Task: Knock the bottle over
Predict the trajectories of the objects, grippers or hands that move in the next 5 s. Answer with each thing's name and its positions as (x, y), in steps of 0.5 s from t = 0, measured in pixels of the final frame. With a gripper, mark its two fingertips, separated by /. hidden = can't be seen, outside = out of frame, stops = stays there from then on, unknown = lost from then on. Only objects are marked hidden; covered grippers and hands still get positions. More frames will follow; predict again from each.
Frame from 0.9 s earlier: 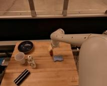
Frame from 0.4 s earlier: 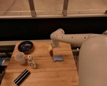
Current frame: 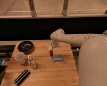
small white plastic bottle: (32, 62) (32, 62) (32, 62) (32, 62) (32, 62) (32, 62) (32, 62) (32, 62) (32, 62) (32, 62) (32, 56)
robot's right gripper: (49, 51)/(58, 47) (49, 51)/(58, 47) (50, 50)/(56, 48) (53, 49)/(53, 49) (47, 55)/(47, 54) (45, 56)/(46, 56) (44, 58)/(45, 57) (40, 64)/(41, 64) (34, 69)/(35, 69) (32, 67)/(33, 66) (35, 57)/(35, 56)

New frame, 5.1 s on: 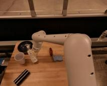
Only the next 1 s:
small white plastic bottle: (32, 55) (42, 54) (46, 54)
robot's right gripper: (35, 56)/(35, 55) (33, 52)/(34, 51) (42, 52)/(42, 52)

